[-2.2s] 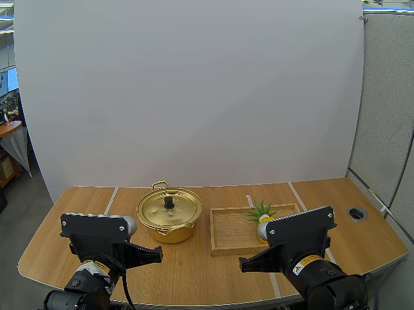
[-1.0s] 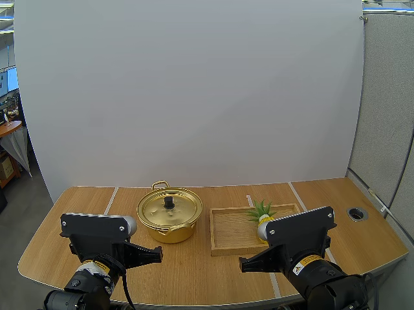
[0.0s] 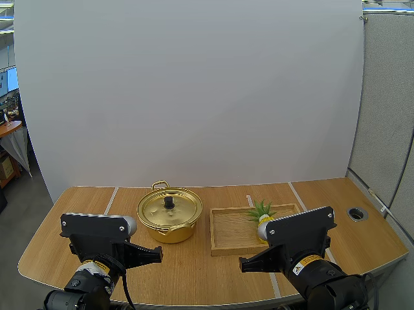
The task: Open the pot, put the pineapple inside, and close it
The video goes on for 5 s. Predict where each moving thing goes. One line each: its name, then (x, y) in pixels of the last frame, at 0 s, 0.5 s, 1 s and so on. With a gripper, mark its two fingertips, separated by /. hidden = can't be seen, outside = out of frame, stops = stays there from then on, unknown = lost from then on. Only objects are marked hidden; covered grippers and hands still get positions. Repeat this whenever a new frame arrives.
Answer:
robot's left gripper: (127, 222)/(127, 222) (127, 223)/(127, 223) (113, 168)/(113, 168) (112, 170)/(112, 170) (120, 171)/(120, 171) (136, 161)/(141, 162) (137, 165)/(164, 179) (158, 170)/(179, 184) (162, 180)/(181, 192) stops
robot's right gripper: (273, 232)/(273, 232) (271, 232)/(271, 232) (277, 173)/(277, 173) (285, 151)/(285, 151) (287, 164)/(287, 164) (270, 184)/(272, 184) (252, 183)/(286, 180) (252, 183)/(286, 180) (252, 185)/(286, 182) stops

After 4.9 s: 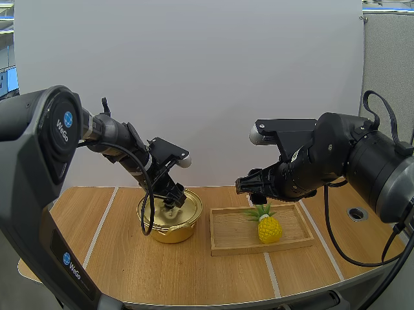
gold pot lid with black knob: (169, 207) (169, 207) (169, 206) (159, 122) (148, 38) (143, 5) stops
robot's left gripper: (163, 184)/(182, 196) (165, 190)/(184, 201) (171, 190)/(178, 194) (159, 98)/(168, 103) outside/(157, 4) outside stops
robot's right gripper: (252, 188)/(287, 185) (252, 188)/(287, 185) (252, 188)/(287, 185) (252, 189)/(287, 186) (252, 189)/(286, 186) (258, 189)/(293, 185) (253, 201)/(285, 199) (261, 207)/(291, 206) (257, 213)/(287, 212) (255, 230)/(283, 228) (257, 234)/(280, 232)

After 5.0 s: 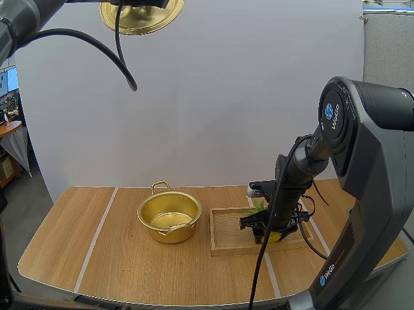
yellow toy pineapple: (267, 223) (230, 195) (192, 167) (168, 186) (169, 204) (169, 211) (169, 214) stops
robot's right gripper: (257, 234)/(280, 232) (248, 174)/(273, 171) (186, 170)/(211, 162) (163, 200)/(184, 190) (163, 215)/(183, 206) (165, 222)/(184, 212) (162, 215)/(185, 205) (162, 166)/(190, 155) (201, 166)/(235, 149) (244, 208)/(279, 184) (273, 202)/(273, 201)

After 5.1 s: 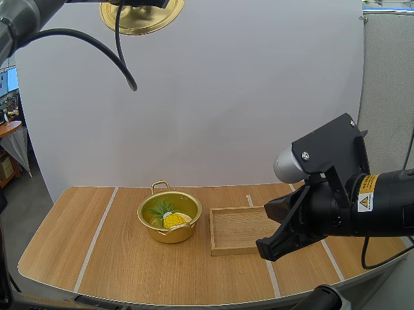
gold pot lid with black knob: (142, 3) (142, 3) (152, 46) (156, 113) (158, 169) (162, 192) (162, 198) (164, 198) (165, 201) (167, 205) (169, 207)
robot's left gripper: outside outside (150, 8)/(161, 14) (156, 70)/(166, 77) (162, 157)/(168, 162) (164, 173)/(170, 178) (162, 180)/(168, 184) (165, 181)/(171, 186) (167, 181)/(172, 185) (169, 188)/(174, 192) (170, 192)/(176, 196)

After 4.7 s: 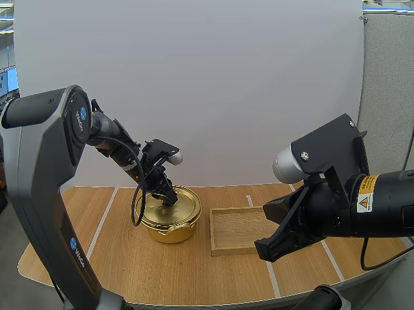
robot's left gripper: (169, 190)/(175, 194) (171, 192)/(176, 196) (170, 193)/(182, 201) (170, 191)/(185, 201) (163, 129)/(182, 145) (157, 102)/(179, 125) (141, 128)/(141, 128) (142, 131)/(142, 131) (118, 115)/(119, 115) (110, 129)/(110, 129) (114, 169)/(114, 169)
robot's right gripper: (271, 202)/(271, 202) (271, 202)/(271, 202) (271, 202)/(271, 202) (271, 202)/(271, 202) (271, 202)/(271, 202) (271, 202)/(271, 202) (285, 197)/(285, 197) (309, 178)/(309, 178) (313, 129)/(313, 129) (294, 169)/(294, 169) (285, 194)/(285, 194)

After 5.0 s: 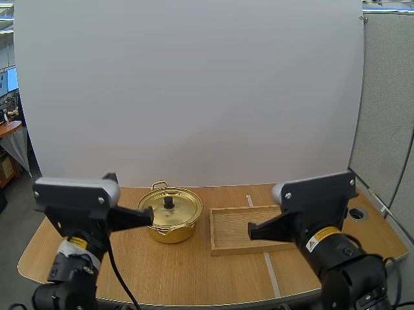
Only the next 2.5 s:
robot's left gripper: (114, 169)/(114, 169) (125, 198)/(125, 198) (134, 216)/(134, 216) (127, 223)/(127, 223) stops
robot's right gripper: (285, 194)/(285, 194) (280, 228)/(280, 228) stops

